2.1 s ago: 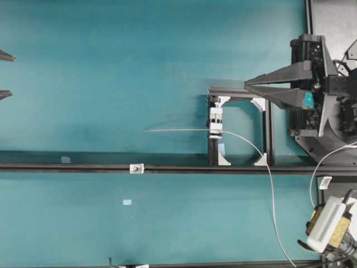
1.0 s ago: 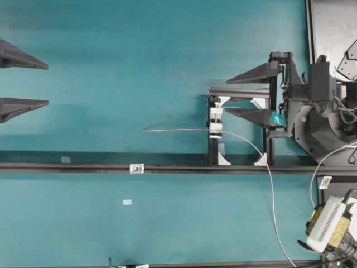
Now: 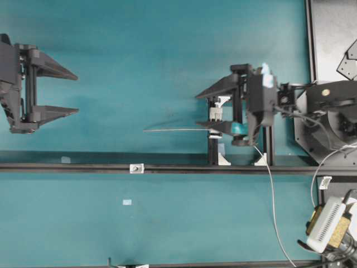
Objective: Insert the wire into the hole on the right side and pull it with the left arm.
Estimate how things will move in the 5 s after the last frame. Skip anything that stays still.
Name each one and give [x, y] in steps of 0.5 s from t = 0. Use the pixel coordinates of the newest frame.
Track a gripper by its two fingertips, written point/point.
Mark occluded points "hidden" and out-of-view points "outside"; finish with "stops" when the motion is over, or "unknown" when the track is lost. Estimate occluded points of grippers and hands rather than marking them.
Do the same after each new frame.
thin white wire: [258, 151] [258, 151] [258, 151] [258, 151] [258, 151] [258, 151] [257, 150] [256, 149] [243, 147] [239, 148] [245, 155]
robot's left gripper: [76, 77]/[78, 113] [84, 80]/[85, 116] [85, 80]/[86, 116] [85, 79]/[87, 114] [85, 79]/[87, 114] [85, 79]/[87, 114] [85, 79]/[87, 114] [85, 79]/[87, 114] [88, 78]/[90, 113] [91, 77]/[93, 113] [92, 85]/[94, 120]
robot's right gripper: [200, 126]/[200, 96] [187, 132]/[188, 104] [177, 134]/[179, 107] [170, 136]/[172, 110] [167, 136]/[170, 110] [168, 131]/[169, 115] [168, 123]/[168, 123] [167, 121]/[167, 120] [173, 111]/[173, 110] [183, 105]/[183, 104] [191, 113]/[191, 112]

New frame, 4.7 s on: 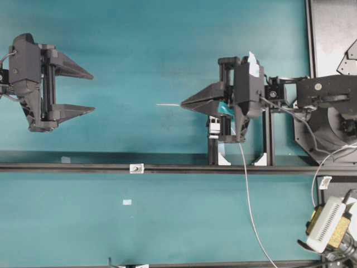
thin white wire: [242, 150] [247, 159] [252, 168] [254, 176] [252, 185] [248, 186] [246, 185] [244, 185] [242, 185] [238, 186] [233, 186]
robot's left gripper: [92, 77]/[94, 112] [94, 94]/[94, 129] [101, 116]/[97, 152] [104, 128]/[99, 162] [113, 137]/[107, 170] [117, 143]/[110, 177] [126, 149]/[119, 183] stops
robot's right gripper: [187, 105]/[187, 105] [193, 120]/[193, 119] [196, 140]/[195, 140] [191, 154]/[191, 154] [183, 170]/[183, 169] [180, 169]/[180, 169] [178, 168]/[178, 168] [176, 168]/[176, 167] [175, 169]/[175, 168] [171, 170]/[171, 169] [166, 171]/[166, 170]

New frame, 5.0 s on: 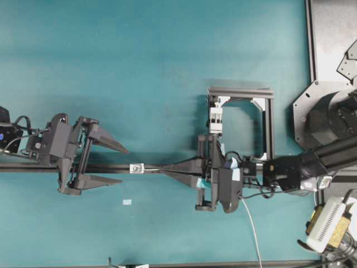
thin white wire: [233, 186] [221, 187] [215, 187] [210, 186] [210, 187] [210, 187] [209, 187] [207, 187] [190, 188] [174, 186] [165, 183]
robot's left gripper: [128, 150]/[120, 184] [128, 150]/[121, 184] [128, 150]/[121, 184] [129, 150]/[122, 184] [130, 168]/[128, 176] [129, 172]/[129, 172] [128, 172]/[128, 172] [128, 172]/[128, 172] [116, 169]/[116, 169] [90, 160]/[90, 160] [66, 152]/[66, 152]
robot's right gripper: [165, 171]/[165, 170] [158, 167]/[158, 167] [151, 168]/[152, 168] [149, 168]/[149, 168] [149, 168]/[149, 167] [149, 169]/[149, 168] [149, 169]/[149, 168] [149, 181]/[151, 155] [153, 180]/[155, 152] [157, 178]/[160, 149] [158, 178]/[160, 149]

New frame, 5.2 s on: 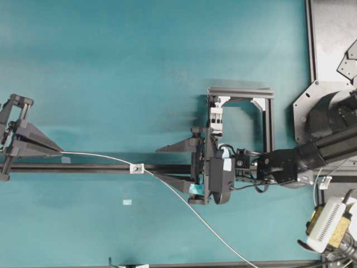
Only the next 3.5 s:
thin white wire: [163, 181] [166, 184] [170, 187] stops
robot's left gripper: [61, 150]/[61, 150] [65, 152]/[65, 153] [66, 133]/[57, 169] [68, 115]/[63, 150] [69, 111]/[65, 146] [73, 109]/[67, 146] stops
robot's right gripper: [158, 178]/[160, 149] [158, 178]/[160, 149] [158, 178]/[160, 149] [161, 171]/[164, 141] [164, 157]/[168, 128] stops

